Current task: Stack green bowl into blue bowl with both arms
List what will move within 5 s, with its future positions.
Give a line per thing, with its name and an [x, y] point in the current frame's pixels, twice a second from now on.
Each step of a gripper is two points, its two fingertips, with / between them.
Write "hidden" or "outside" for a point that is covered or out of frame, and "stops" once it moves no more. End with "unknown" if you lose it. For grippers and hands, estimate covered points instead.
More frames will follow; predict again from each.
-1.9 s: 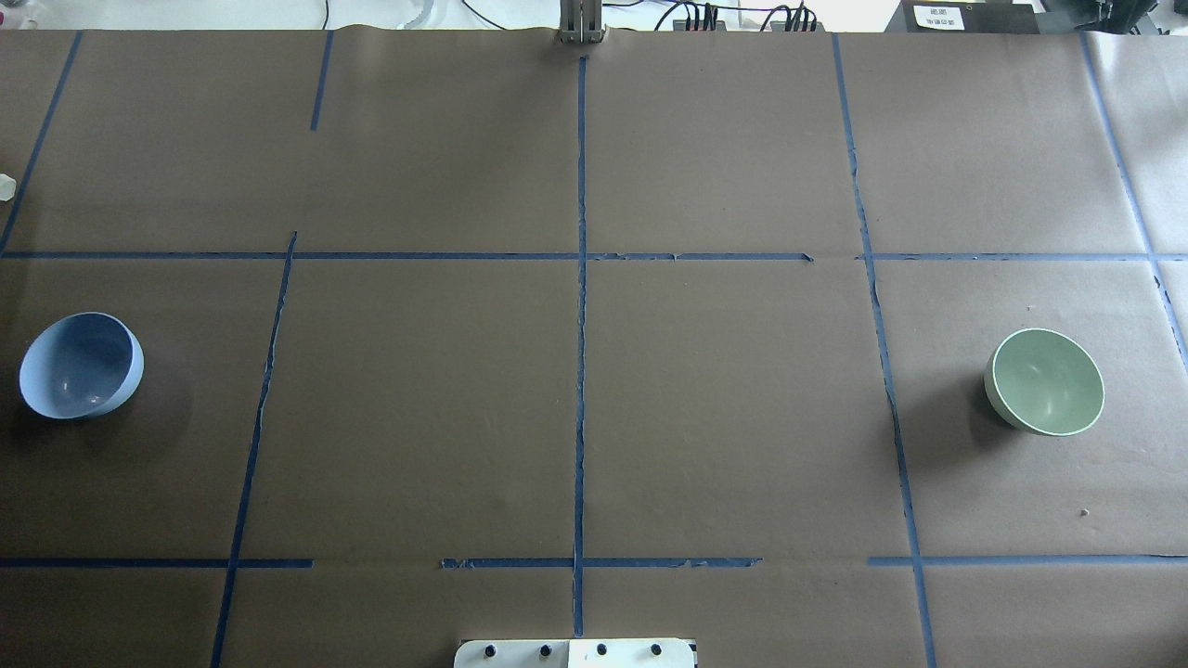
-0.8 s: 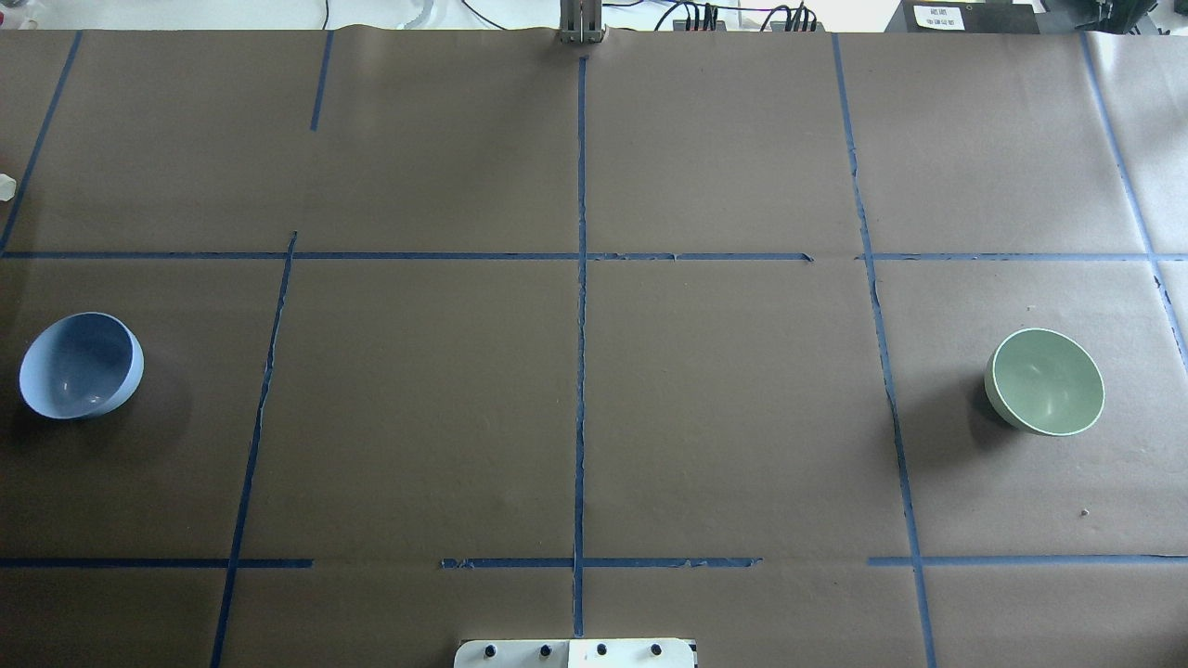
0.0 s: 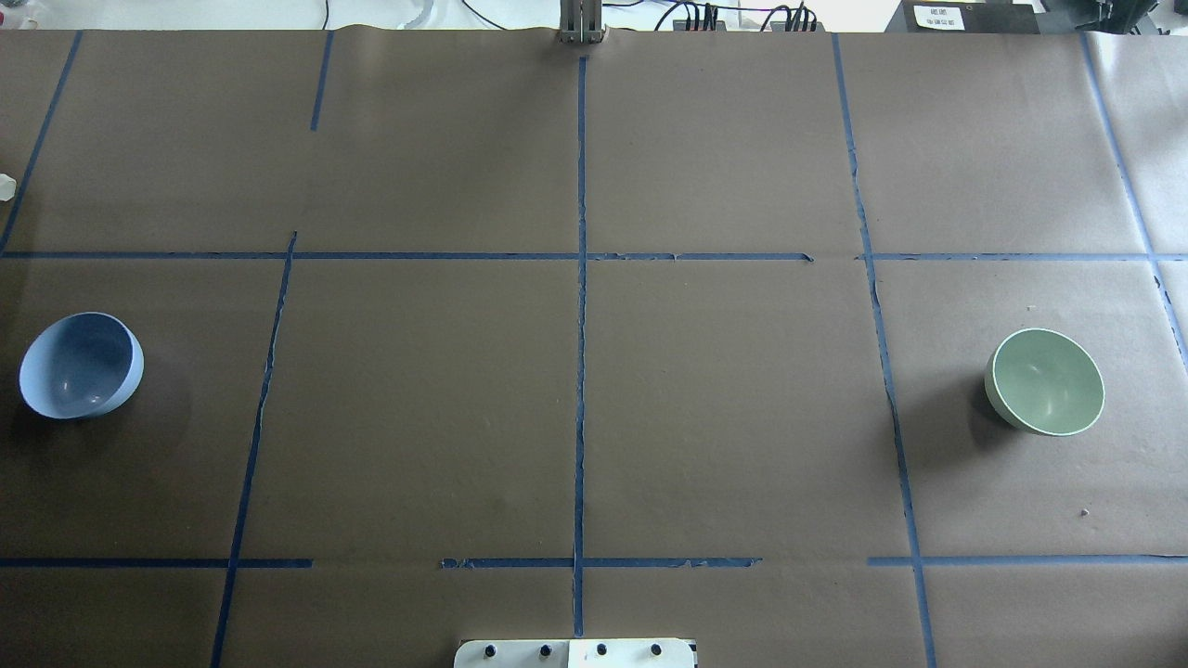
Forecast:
blue bowl: [82, 366] [82, 366] [82, 366] [193, 319] [460, 309] [554, 359] [579, 373] stops
robot's left gripper: outside [1, 369]/[59, 368] [53, 372]/[80, 371] [204, 320]/[206, 319] [466, 347]/[469, 346] [530, 386]/[534, 386] [535, 391]/[542, 390] [502, 368]/[550, 355] [444, 333]/[497, 315] [423, 316]/[477, 297] [418, 316]/[471, 296]
robot's right gripper: outside outside outside outside outside outside outside outside outside [1075, 343]/[1132, 343] [1052, 365]/[1109, 366]

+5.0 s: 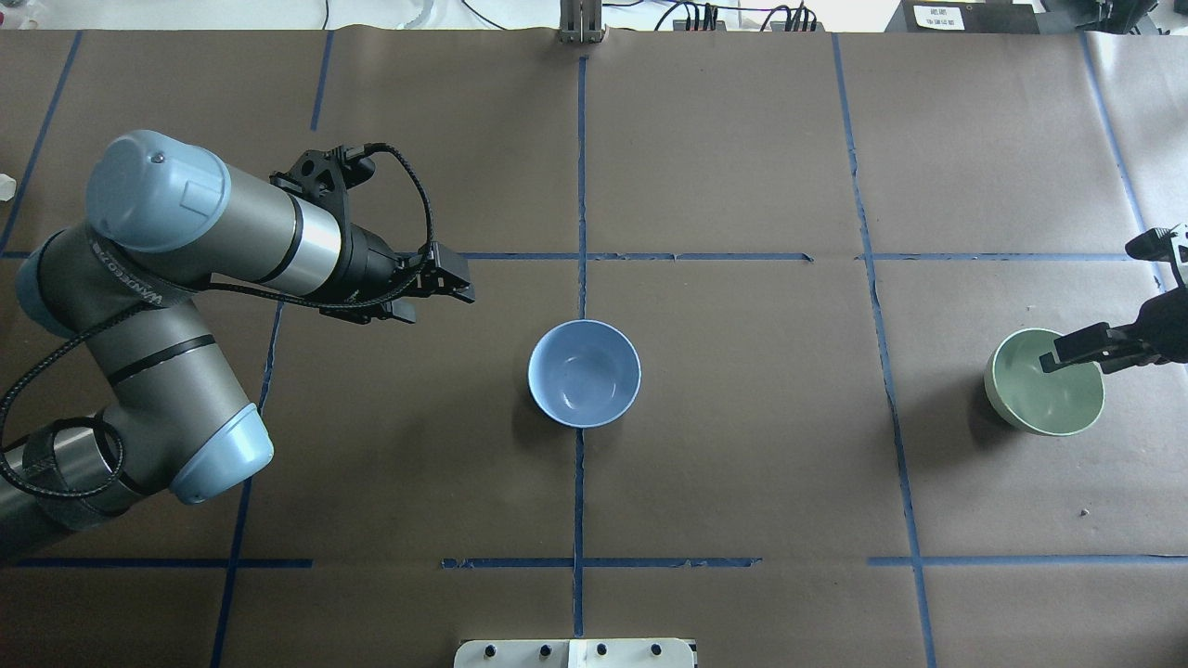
green bowl: [1043, 382] [1042, 381] [1024, 371] [874, 362] [725, 353] [579, 345] [581, 354] [579, 356] [583, 369] stops
robot's left gripper: [418, 316]/[472, 296] [418, 316]/[471, 297] [417, 313]/[471, 294] [409, 279]/[462, 256] [399, 259]/[453, 235] [399, 259]/[453, 235] [399, 259]/[453, 235] [399, 260]/[453, 236] [399, 260]/[454, 236] [344, 256]/[398, 233] [178, 272]/[234, 272]
robot's right gripper: [1052, 365]/[1109, 366] [1061, 376]/[1102, 376] [1071, 373]/[1073, 373] [899, 314]/[902, 314] [660, 342]/[663, 344] [624, 369]/[628, 371] [626, 377]/[629, 378] [623, 375]/[627, 376] [605, 360]/[647, 376] [720, 281]/[782, 312] [1005, 268]/[1071, 274]

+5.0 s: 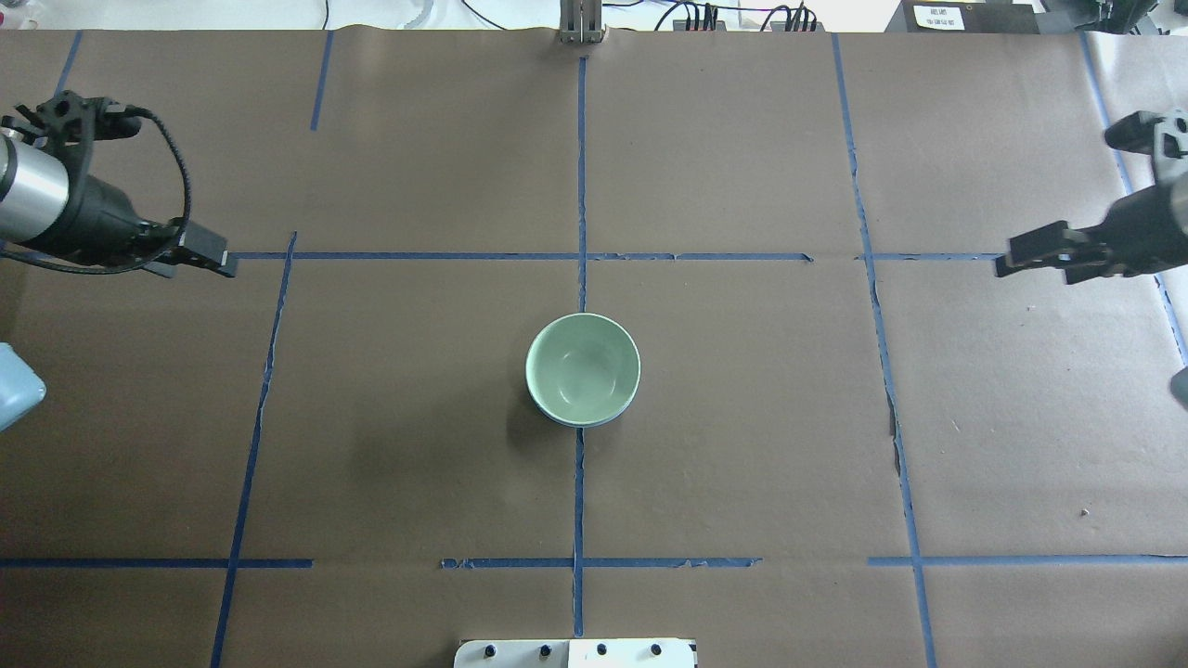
robot's left gripper: [186, 271]/[242, 269] outside/[40, 285] outside outside outside outside outside outside outside outside outside
robot's right gripper: [991, 267]/[1057, 274] outside outside outside outside outside outside outside outside outside outside

